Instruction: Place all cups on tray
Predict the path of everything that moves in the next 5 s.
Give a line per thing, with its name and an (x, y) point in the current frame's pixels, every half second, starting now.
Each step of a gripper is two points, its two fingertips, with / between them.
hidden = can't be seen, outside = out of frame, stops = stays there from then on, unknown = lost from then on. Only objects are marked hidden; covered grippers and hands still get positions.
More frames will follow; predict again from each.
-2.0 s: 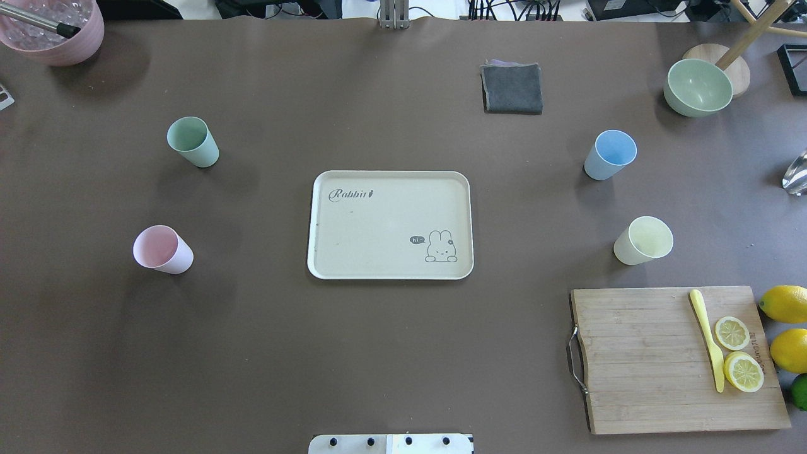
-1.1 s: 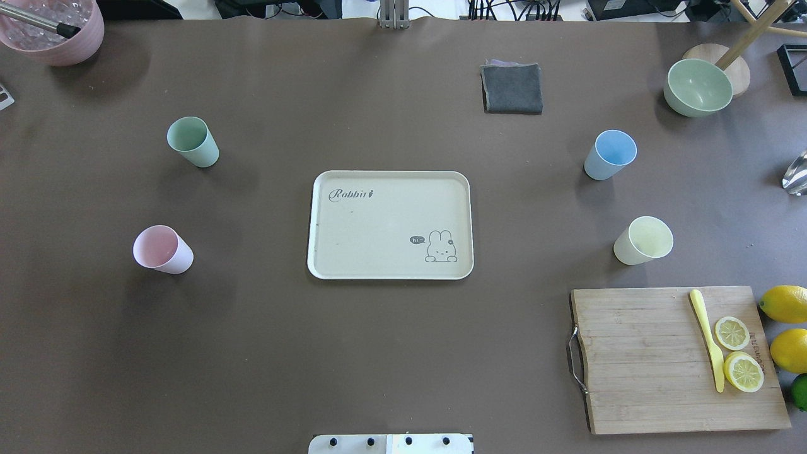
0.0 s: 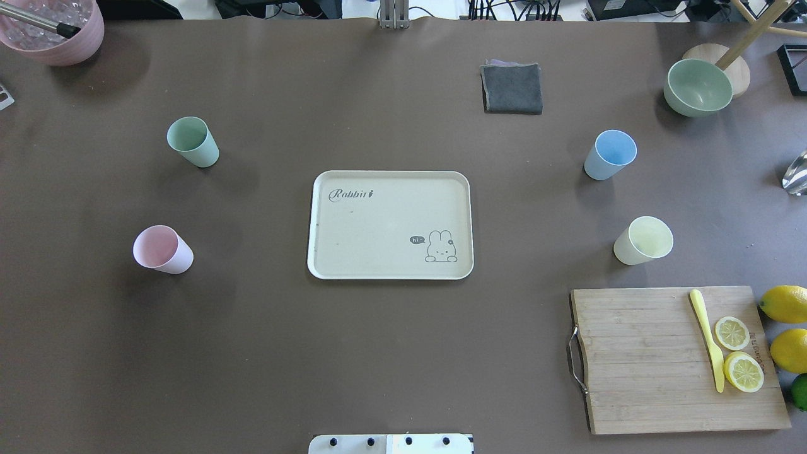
green cup: (193, 141) (193, 141) (193, 141) (193, 141) (202, 137) (236, 128) (301, 147) (339, 174) (342, 184) stops
robot's left gripper: outside outside/(6, 72) (110, 113)/(150, 115) (151, 131)/(185, 133) (180, 142)/(187, 142) (214, 123)/(215, 123) (291, 146)/(292, 146) (325, 181)/(326, 181) (319, 178)/(334, 178) (231, 120)/(279, 126) (163, 86)/(211, 97)
robot's right gripper: outside (800, 113)/outside (708, 128)/(762, 125) (698, 132)/(751, 130) (698, 133)/(751, 131) (700, 136)/(753, 134) (701, 137)/(754, 135) (700, 138)/(753, 136) (696, 143)/(749, 142) (685, 175)/(737, 176) (660, 226)/(710, 226)

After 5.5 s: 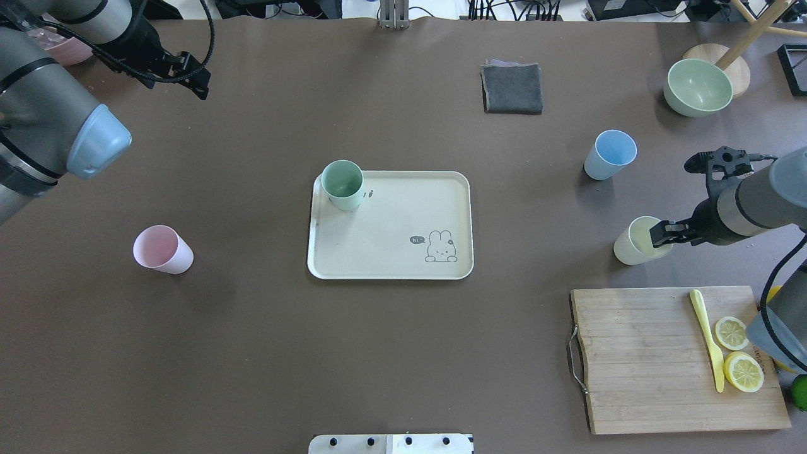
pale yellow cup: (644, 241) (644, 241) (586, 243) (522, 245) (458, 247) stops
robot's left gripper: (154, 84)/(203, 95) (151, 83)/(200, 94) (91, 63)/(141, 79) (57, 80)/(106, 98) (53, 83)/(102, 100) (47, 90)/(96, 108) (11, 138)/(61, 151) (34, 205)/(79, 207) (85, 243)/(129, 243) (114, 254)/(149, 254) (145, 256)/(150, 256)
robot's right gripper: (653, 242)/(692, 240) (654, 241)/(657, 241) (597, 224)/(599, 224) (497, 235)/(499, 235) (471, 248)/(474, 248) (452, 234)/(478, 237) (475, 178)/(524, 185) (554, 121)/(606, 121) (614, 106)/(666, 101) (625, 112)/(677, 106) (631, 115)/(682, 108)

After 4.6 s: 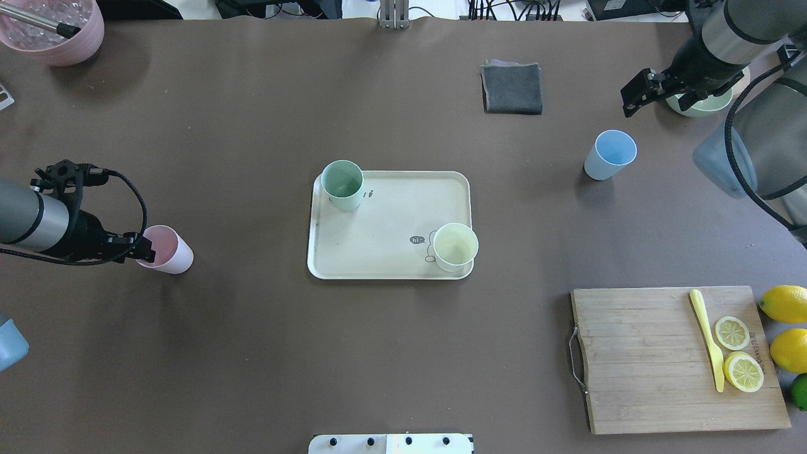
pink cup: (163, 250) (180, 249) (243, 229) (300, 237) (325, 250) stops
blue cup: (610, 154) (610, 154) (610, 154) (610, 154) (610, 154) (610, 154) (610, 154) (604, 151) (589, 146) (496, 160) (450, 178)
robot's left gripper: (121, 257)/(152, 256) (156, 252)/(158, 252) (241, 230)/(243, 229) (302, 250)/(303, 250) (309, 246)/(317, 245) (236, 200)/(284, 195) (163, 164)/(217, 165) (153, 162)/(207, 163) (148, 162)/(201, 165) (82, 140)/(136, 149) (60, 133)/(114, 144)
robot's right gripper: (626, 113)/(678, 106) (634, 115)/(686, 108) (652, 111)/(701, 104) (656, 109)/(704, 102) (652, 111)/(700, 104) (634, 129)/(679, 123) (617, 157)/(650, 153) (617, 159)/(624, 159) (595, 150)/(597, 150) (511, 167)/(513, 167) (454, 179)/(463, 180)

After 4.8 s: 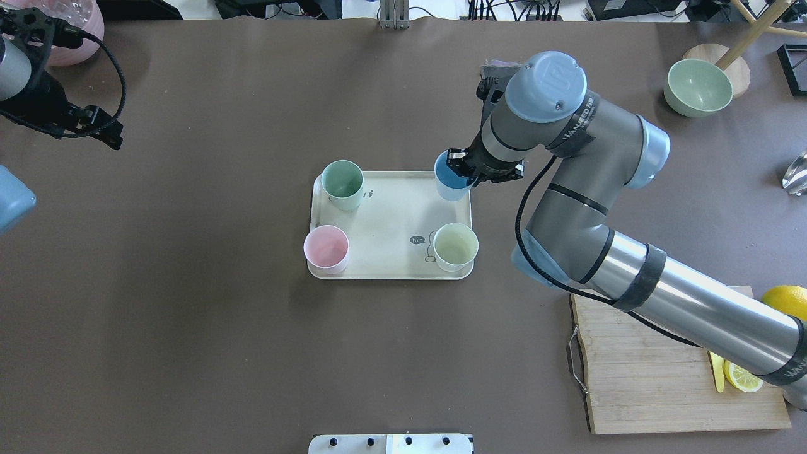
robot's left gripper: (62, 133)/(116, 144) (58, 133)/(112, 144) (11, 125)/(67, 135) outside outside outside outside outside outside outside outside
robot's right gripper: (472, 180)/(475, 180) (443, 166)/(470, 171) (470, 129)/(518, 134) (595, 97)/(647, 93) (748, 85)/(802, 75) outside outside outside outside outside outside

